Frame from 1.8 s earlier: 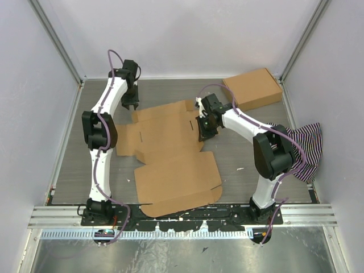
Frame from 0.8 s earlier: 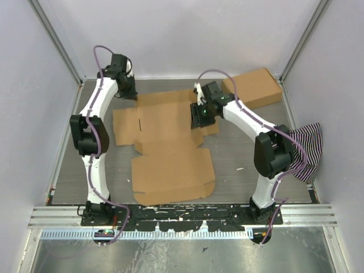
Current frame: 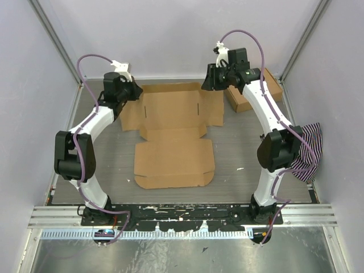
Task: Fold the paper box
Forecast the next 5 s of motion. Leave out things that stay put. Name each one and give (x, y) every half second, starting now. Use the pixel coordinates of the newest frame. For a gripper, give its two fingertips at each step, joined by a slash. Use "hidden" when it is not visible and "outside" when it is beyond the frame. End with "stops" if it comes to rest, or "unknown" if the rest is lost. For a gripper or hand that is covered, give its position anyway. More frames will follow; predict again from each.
brown cardboard box blank: (173, 134) (172, 128) (169, 131) (166, 136) (172, 133) (176, 134) (175, 135) (175, 136) (174, 139) (172, 141) (169, 140)
robot's left gripper: (141, 89)/(141, 89) (143, 84)/(143, 84) (142, 77)/(145, 77) (133, 83)/(139, 83) (138, 89)/(143, 90) (133, 96)/(139, 96) (134, 99)/(140, 99) (138, 104)/(143, 104) (140, 104)/(140, 104) (139, 108)/(139, 108) (140, 100)/(140, 100)
robot's right gripper: (203, 88)/(209, 87) (205, 90)/(210, 90) (201, 91)/(201, 91) (201, 101)/(201, 101) (203, 95)/(203, 95) (202, 96)/(203, 96) (202, 99)/(202, 99) (201, 99)/(202, 99) (195, 101)/(203, 100) (233, 86)/(242, 87) (220, 108)/(226, 109)

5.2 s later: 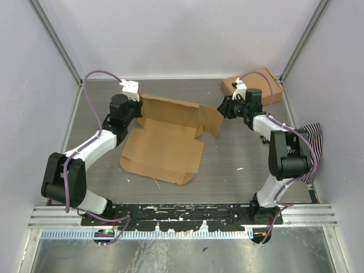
brown cardboard box blank: (168, 138) (166, 139) (166, 140) (166, 140) (166, 139) (172, 140) (180, 137) (190, 141) stops
robot's left gripper: (141, 102)/(141, 102) (142, 104)/(142, 104) (142, 108)/(142, 108) (142, 111)/(142, 111) (143, 112)/(143, 112) (141, 111)/(143, 111) (119, 102)/(132, 101) (121, 107)/(128, 105) (141, 116)/(147, 116) (150, 120)/(156, 120) (152, 119)/(158, 119)
robot's right gripper: (215, 112)/(220, 111) (210, 123)/(216, 121) (203, 128)/(209, 124) (195, 127)/(202, 122) (192, 122)/(198, 118) (203, 115)/(203, 115) (212, 114)/(213, 114) (219, 116)/(220, 116) (216, 114)/(216, 114) stops

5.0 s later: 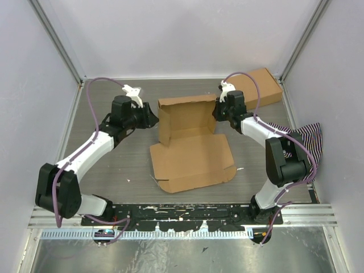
brown cardboard box blank: (192, 144) (189, 143) (187, 143) (183, 144) (175, 146) (167, 156) (167, 156) (169, 150) (169, 150) (169, 149) (163, 125)
robot's left gripper: (152, 119)/(158, 119) (151, 122)/(158, 122) (154, 119)/(161, 119) (151, 117)/(159, 117) (149, 114)/(149, 114) (144, 121)/(144, 121) (138, 125)/(146, 126) (128, 116)/(137, 115) (131, 117)/(140, 117) (132, 118)/(140, 118) (137, 120)/(144, 120)
robot's right gripper: (213, 114)/(214, 114) (212, 114)/(212, 114) (212, 114)/(212, 114) (211, 115)/(212, 115) (207, 121)/(208, 121) (202, 130)/(202, 130) (198, 129)/(203, 130) (195, 109)/(207, 106) (186, 108)/(195, 102) (180, 111)/(187, 106) (199, 124)/(202, 124)

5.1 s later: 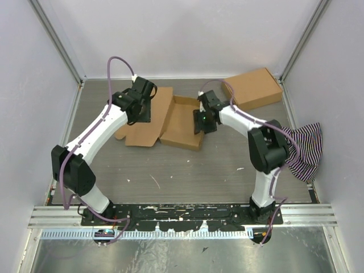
robot's left gripper: (138, 120)/(146, 120) (136, 128)/(144, 127) (128, 138)/(136, 136) (130, 145)/(137, 143) (131, 145)/(138, 143) (133, 144)/(140, 142) (138, 136)/(144, 134) (135, 137)/(141, 136) (131, 134)/(138, 133) (129, 140)/(137, 138) (134, 141)/(141, 140)
robot's right gripper: (193, 134)/(204, 133) (185, 130)/(192, 130) (180, 127)/(188, 125) (187, 124)/(194, 121) (189, 116)/(195, 114) (194, 121)/(194, 121) (194, 132)/(195, 132) (194, 132)/(194, 132) stops

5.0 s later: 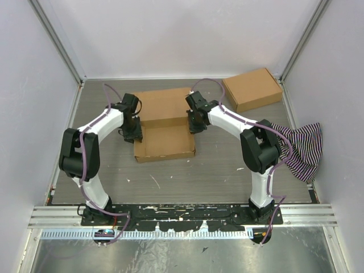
robot's left gripper: (134, 142)/(140, 141) (136, 139)/(136, 139) (134, 143)/(139, 144) (127, 122)/(137, 122) (117, 114)/(127, 110) (122, 120)/(132, 116) (122, 128)/(132, 124) (121, 125)/(130, 121) (121, 126)/(130, 122) (121, 126)/(130, 122) (123, 122)/(133, 115)
robot's right gripper: (192, 133)/(192, 133) (191, 133)/(192, 133) (191, 134)/(192, 134) (192, 126)/(195, 126) (200, 94)/(209, 96) (191, 128)/(201, 128) (189, 132)/(193, 131) (195, 132)/(195, 132) (192, 138)/(199, 137) (195, 145)/(202, 144) (194, 125)/(209, 126)

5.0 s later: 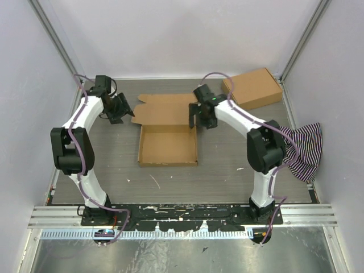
brown cardboard box blank: (168, 129) (168, 129) (170, 129) (171, 129) (171, 130) (171, 131) (172, 131) (174, 129) (173, 122) (174, 116) (176, 114)
robot's left gripper: (123, 122)/(133, 116) (126, 121)/(135, 114) (132, 119)/(140, 114) (136, 116)/(144, 112) (144, 112)/(153, 110) (149, 115)/(158, 113) (144, 114)/(152, 113) (147, 111)/(147, 111) (144, 106)/(144, 106) (147, 100)/(147, 100) (148, 100)/(148, 100)
robot's right gripper: (192, 128)/(207, 128) (196, 113)/(209, 117) (194, 111)/(203, 114) (193, 109)/(202, 110) (190, 113)/(198, 113) (186, 114)/(195, 114) (190, 114)/(198, 113) (195, 112)/(204, 112) (200, 103)/(209, 104) (203, 93)/(208, 93) (206, 94)/(207, 94)

